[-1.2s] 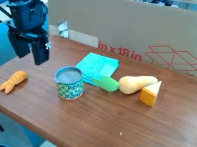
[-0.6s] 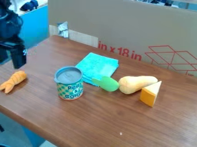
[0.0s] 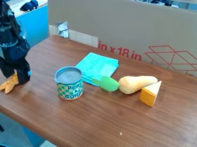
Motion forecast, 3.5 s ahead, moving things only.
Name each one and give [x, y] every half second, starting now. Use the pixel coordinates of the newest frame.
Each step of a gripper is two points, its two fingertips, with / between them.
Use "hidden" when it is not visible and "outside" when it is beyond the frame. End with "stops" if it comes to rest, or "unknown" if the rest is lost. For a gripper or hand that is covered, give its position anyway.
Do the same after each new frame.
orange plush toy shrimp: [14, 81] [16, 83] [24, 71] [37, 55] [50, 50] [57, 55] [59, 57] [59, 57]
black robot gripper: [9, 76]/[23, 83] [13, 79]/[24, 85] [22, 68]/[32, 72] [35, 53]/[45, 57] [47, 50]/[57, 52] [52, 55]/[65, 56] [52, 49]/[67, 49] [53, 35]/[71, 36]

